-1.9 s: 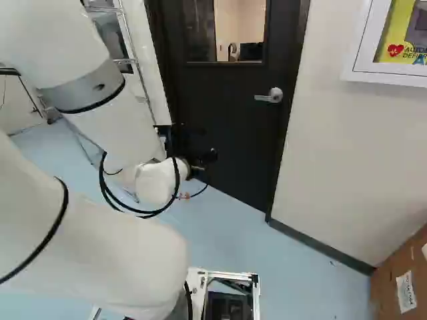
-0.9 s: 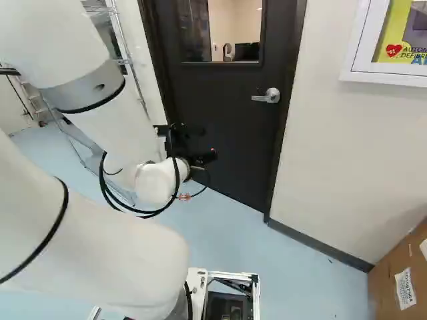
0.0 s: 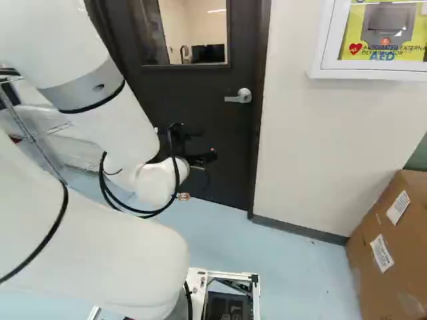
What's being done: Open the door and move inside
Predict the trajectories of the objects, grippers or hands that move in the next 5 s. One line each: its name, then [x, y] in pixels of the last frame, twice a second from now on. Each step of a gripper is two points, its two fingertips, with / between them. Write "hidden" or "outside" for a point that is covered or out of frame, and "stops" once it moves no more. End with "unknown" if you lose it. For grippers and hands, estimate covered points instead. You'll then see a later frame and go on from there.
black door with window: [194, 93] [181, 95] [187, 97] stops
black robot gripper: [215, 153]/[191, 149] [215, 153]/[191, 149] [215, 153]/[191, 149] [215, 150]/[191, 147] [216, 140]/[192, 137] [217, 129]/[194, 126] [218, 118]/[196, 115] [219, 108]/[197, 106] [220, 101]/[199, 99] [221, 96]/[202, 95] [223, 97]/[205, 96]

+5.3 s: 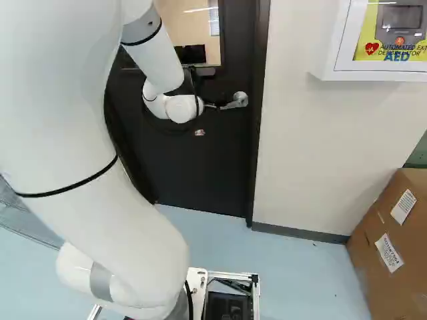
black robot gripper: [225, 101]/[207, 100] [227, 108]/[209, 106] [229, 114]/[212, 112] [231, 119]/[215, 116] [234, 123]/[218, 119] [236, 127]/[220, 119] [236, 127]/[223, 119] [237, 125]/[223, 117] [235, 121]/[221, 114] [231, 115]/[217, 111] [228, 111]/[214, 109]

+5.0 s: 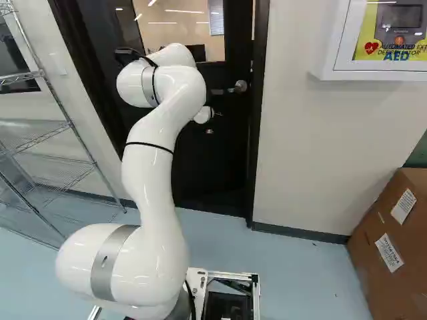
black robot gripper: [228, 111]/[214, 109] [229, 111]/[215, 109] [230, 112]/[215, 110] [229, 113]/[214, 111] [229, 114]/[213, 112] [228, 115]/[211, 113] [226, 117]/[208, 115] [223, 121]/[203, 118] [218, 124]/[198, 121] [214, 127]/[193, 125] [213, 128]/[192, 125]

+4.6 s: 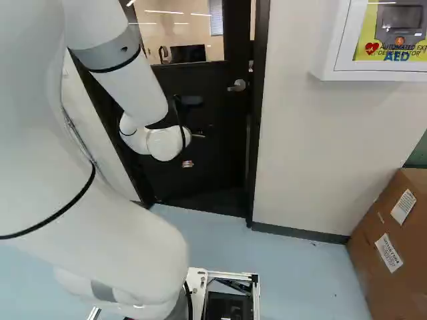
black door with window: [184, 89] [184, 89] [184, 89] [185, 91] [188, 92] [188, 94] [188, 98] [189, 101] stops

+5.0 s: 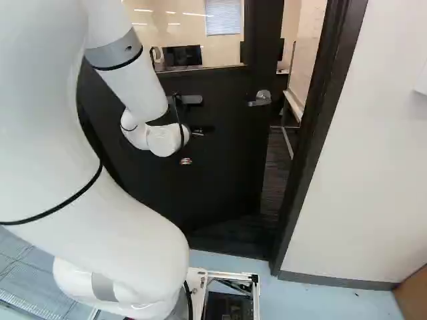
black door with window: [191, 103] [190, 103] [190, 103] [188, 103] [186, 102] [182, 101] [178, 100] [174, 99] [171, 98] [168, 98] [163, 97]
black robot gripper: [213, 128]/[193, 125] [213, 131]/[193, 125] [212, 134]/[193, 126] [210, 134]/[193, 126] [208, 135]/[192, 125] [205, 133]/[189, 124] [202, 131]/[185, 122] [199, 130]/[183, 121] [197, 128]/[181, 120] [195, 125]/[179, 119] [191, 122]/[175, 117]

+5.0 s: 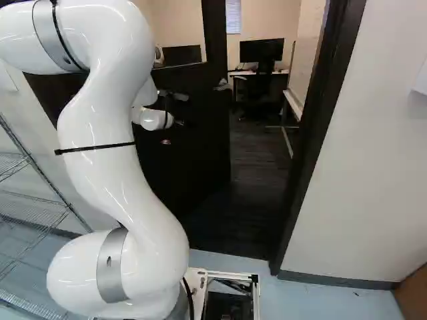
black door with window: [163, 97] [159, 96] [155, 96] [151, 95] [146, 95] [139, 94] [134, 94] [129, 93] stops
black robot gripper: [191, 122]/[175, 117] [188, 120]/[172, 116] [185, 118]/[169, 116] [182, 117]/[166, 115] [178, 115]/[163, 114] [173, 113]/[158, 113] [173, 112]/[159, 112] [173, 111]/[159, 112] [178, 111]/[164, 112] [185, 112]/[170, 112] [191, 113]/[176, 113]

